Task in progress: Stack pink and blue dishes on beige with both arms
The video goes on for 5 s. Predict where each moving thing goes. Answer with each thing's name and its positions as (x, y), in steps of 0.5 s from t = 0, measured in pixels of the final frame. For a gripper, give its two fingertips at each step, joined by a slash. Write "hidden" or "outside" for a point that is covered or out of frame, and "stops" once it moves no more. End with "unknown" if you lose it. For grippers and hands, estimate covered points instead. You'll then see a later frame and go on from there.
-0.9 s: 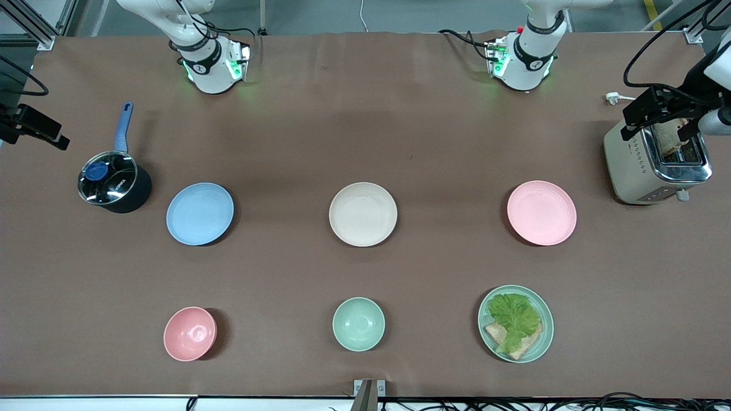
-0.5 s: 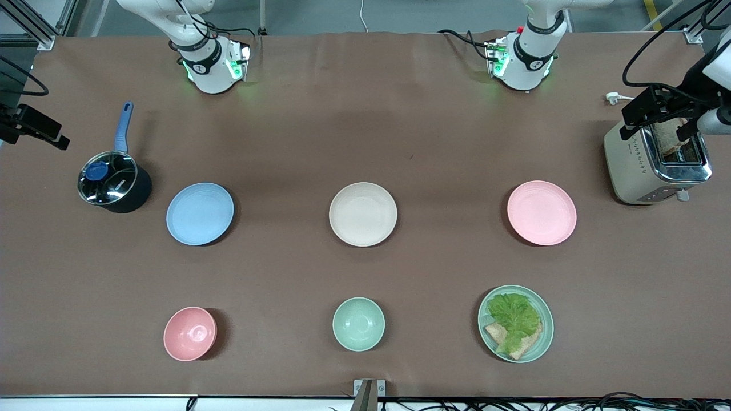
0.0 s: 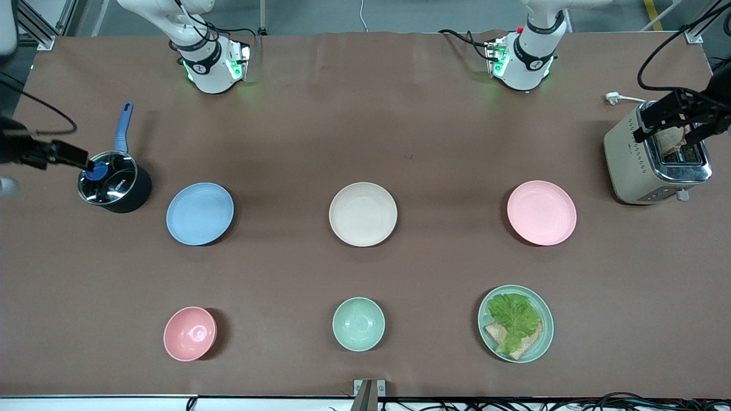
blue plate: (200, 213) (200, 213) (200, 213) (200, 213) (198, 213) (195, 213) (194, 213) (193, 214) (210, 214) (236, 214) (283, 214)
pink plate: (541, 212) (541, 212) (541, 212) (541, 212) (541, 213) (520, 215) (457, 212) (393, 210) (367, 211) stops
robot's left gripper: (637, 140)/(684, 142) (619, 194)/(654, 197) (584, 217)/(613, 218) (567, 229)/(593, 228) (561, 220)/(576, 220) (569, 218)/(572, 219) (533, 213)/(534, 214) (429, 202)/(431, 202) (386, 212)/(387, 212) (386, 213)/(391, 214) (389, 208)/(414, 212)
robot's right gripper: (48, 166)/(91, 168) (105, 212)/(138, 212) (141, 217)/(167, 214) (163, 215)/(182, 212) (175, 212)/(181, 211) (158, 210)/(159, 210) (125, 204)/(127, 204) (153, 204)/(155, 204) (165, 202)/(167, 202) (193, 200)/(195, 201) (249, 201)/(251, 201)

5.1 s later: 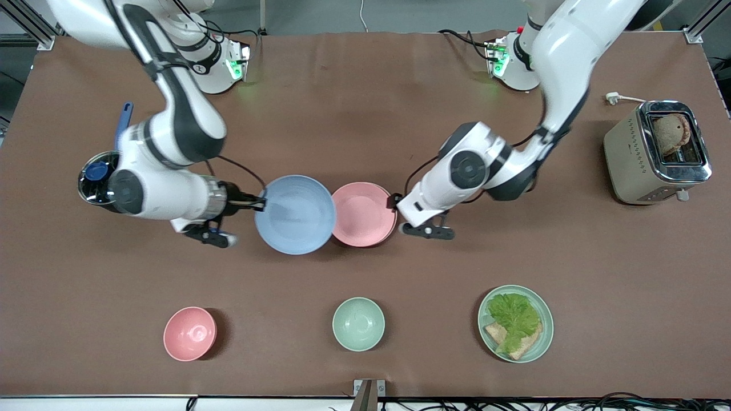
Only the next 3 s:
blue plate: (295, 215) (346, 212) (352, 212) (357, 212) stops
robot's left gripper: (394, 209)/(424, 213) (484, 205)/(524, 203) (569, 173)/(615, 171) (624, 123)/(675, 121) (630, 118)/(681, 116) (625, 125)/(675, 124) (626, 129)/(675, 128)
robot's right gripper: (263, 201)/(265, 202) (316, 199)/(318, 200) (324, 201)/(326, 201) (314, 199)/(332, 203) (209, 183)/(242, 193) (44, 156)/(83, 169) (12, 148)/(57, 156)

